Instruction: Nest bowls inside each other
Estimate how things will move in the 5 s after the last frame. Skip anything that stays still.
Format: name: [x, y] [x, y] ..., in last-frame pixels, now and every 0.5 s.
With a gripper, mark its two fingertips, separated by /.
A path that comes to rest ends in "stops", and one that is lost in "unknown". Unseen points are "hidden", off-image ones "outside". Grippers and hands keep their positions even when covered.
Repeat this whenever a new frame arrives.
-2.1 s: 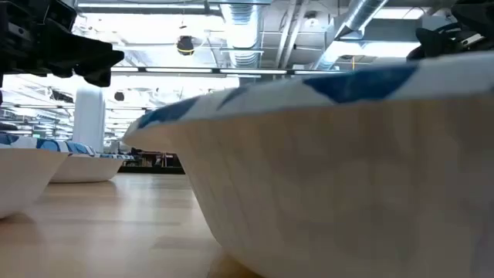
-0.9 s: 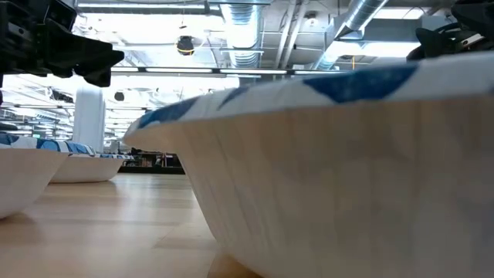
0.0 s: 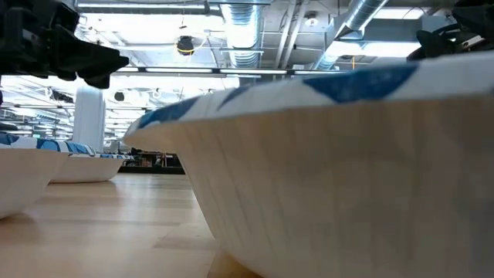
robot's left gripper: [127, 62]/[118, 56] [126, 56]/[118, 45] [133, 7]/outside outside outside outside outside stops
robot's right gripper: [457, 16]/[417, 39] outside/[410, 26] outside outside outside outside [362, 39]/[365, 46] [375, 106]/[377, 105] [375, 148]/[377, 146] [368, 167]/[370, 165] [366, 172]/[367, 171]

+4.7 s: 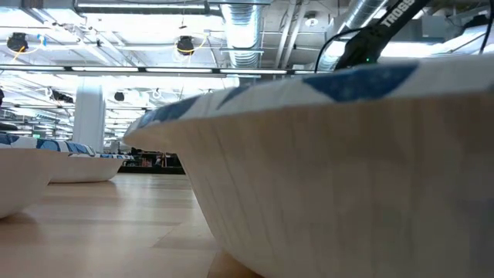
robot's right gripper: [368, 172]/[370, 169] [366, 171]/[367, 171] [353, 145]/[353, 145] [309, 109]/[309, 109] [258, 128]/[259, 128] [245, 135]/[246, 135] [246, 143]/[248, 142] [249, 140]/[252, 139] [294, 122]/[290, 123] [294, 36]/[294, 40] [333, 12]/[332, 17]

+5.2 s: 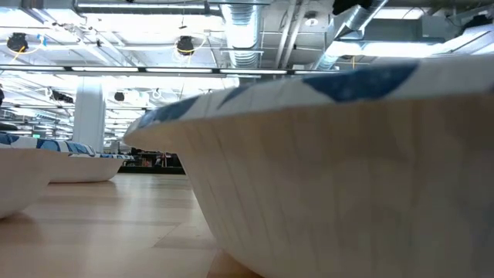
blue-patterned paper bowl: [80, 168] [80, 168] [80, 168] [80, 168] [80, 168] [80, 168] [82, 168] [86, 168] [91, 166] [103, 161] [172, 102]
robot's left gripper: outside [183, 29]/[183, 19] [139, 86]/[143, 78] [105, 111]/[113, 101] [82, 130]/[94, 123] [75, 151]/[84, 147] [89, 162]/[96, 159] [90, 168]/[95, 164] [103, 169]/[108, 167] [116, 161]/[116, 161] [198, 93]/[198, 93]
robot's right gripper: [335, 8]/[335, 14] [334, 12]/[334, 21] [324, 29]/[325, 37] [304, 12]/[303, 21] [285, 12]/[283, 22] [282, 9]/[281, 19] [282, 9]/[281, 19] [283, 10]/[281, 20] [283, 10]/[281, 20] [282, 11]/[281, 21] [301, 19]/[302, 27]

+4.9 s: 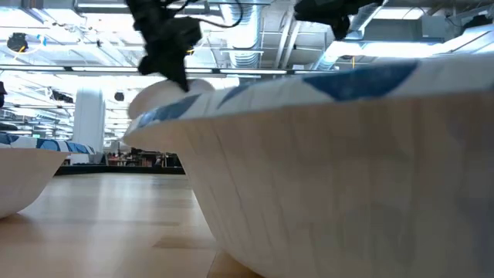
robot's left gripper: [187, 93]/[187, 93] [243, 122]/[243, 122] [255, 153]/[255, 152] [266, 134]/[270, 129] [263, 95]/[266, 84] [289, 2]/outside [301, 2]/outside [300, 5]/outside outside outside [288, 12]/[289, 1]
robot's right gripper: [295, 12]/[296, 20] [307, 29]/[308, 36] [309, 31]/[310, 37] [309, 32]/[311, 39] [326, 46]/[326, 53] [406, 68]/[403, 72] [442, 107]/[435, 110] [451, 134]/[443, 136] [436, 141]/[429, 143] [438, 160]/[431, 160] [436, 162]/[429, 161]

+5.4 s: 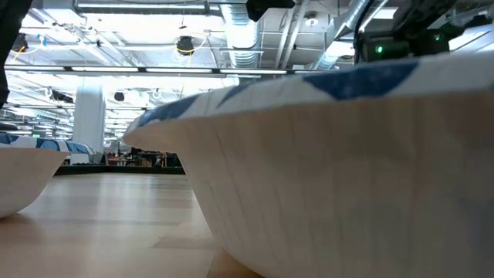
robot's left gripper: [293, 4]/outside [291, 6]/outside [287, 13]/[288, 1] [286, 15]/[287, 3] [284, 16]/[285, 4] [284, 16]/[285, 4] [282, 18]/[283, 6] [281, 18]/[282, 6] [281, 19]/[282, 7] [280, 23]/[280, 12] [279, 25]/[279, 14]
robot's right gripper: [445, 175]/[437, 174] [421, 181]/[413, 179] [402, 177]/[400, 176] [382, 150]/[378, 149] [388, 154]/[383, 154] [375, 154]/[370, 153] [389, 154]/[377, 155] [409, 172]/[391, 169] [403, 172]/[388, 168] [400, 161]/[385, 157] [397, 170]/[381, 167]

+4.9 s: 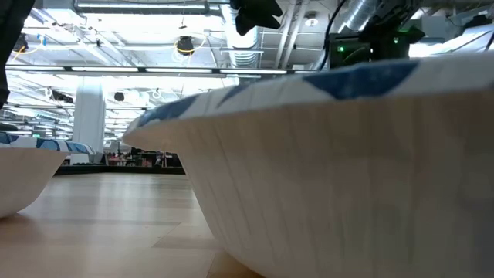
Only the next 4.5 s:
robot's left gripper: [279, 25]/[279, 14] [279, 25]/[279, 14] [252, 28]/[253, 20] [222, 32]/[224, 26] [218, 38]/[220, 33] [213, 42]/[214, 38] [214, 42]/[215, 37] [216, 41]/[217, 34] [215, 50]/[215, 42] [225, 38]/[225, 30]
robot's right gripper: [398, 165]/[382, 162] [391, 176]/[381, 173] [365, 161]/[365, 161] [296, 74]/[296, 75] [268, 112]/[268, 112] [262, 130]/[264, 130] [261, 137]/[268, 138] [292, 126]/[295, 135] [267, 51]/[269, 62] [309, 57]/[309, 70]

